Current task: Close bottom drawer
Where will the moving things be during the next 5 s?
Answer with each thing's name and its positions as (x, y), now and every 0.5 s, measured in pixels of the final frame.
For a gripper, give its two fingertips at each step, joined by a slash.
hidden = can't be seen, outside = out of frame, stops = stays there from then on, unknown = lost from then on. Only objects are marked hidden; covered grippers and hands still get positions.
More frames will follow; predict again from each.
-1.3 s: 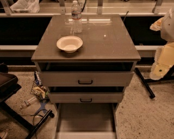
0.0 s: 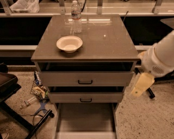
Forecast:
robot gripper with yellow fingers: (138, 55)/(132, 96) (130, 78)/(121, 117) (125, 87)/(112, 124) (125, 85)/(110, 120) (123, 90)/(109, 123) (123, 99)/(111, 129) (124, 112)/(113, 135) (124, 129)/(115, 138) (121, 137)/(117, 138) (120, 138)/(118, 138) outside

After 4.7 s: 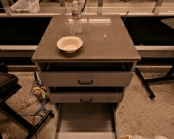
gray drawer with black handle: (86, 126) (86, 126) (86, 126) (86, 126) (86, 126) (86, 122) (86, 118) (86, 115) (86, 112) (86, 110) (86, 108)
robot gripper with yellow fingers: (119, 138)/(119, 138) outside outside outside outside outside (103, 133)/(103, 135) (99, 129)/(100, 130) (96, 123)/(96, 125) (93, 118)/(93, 120) (90, 113)/(90, 115)

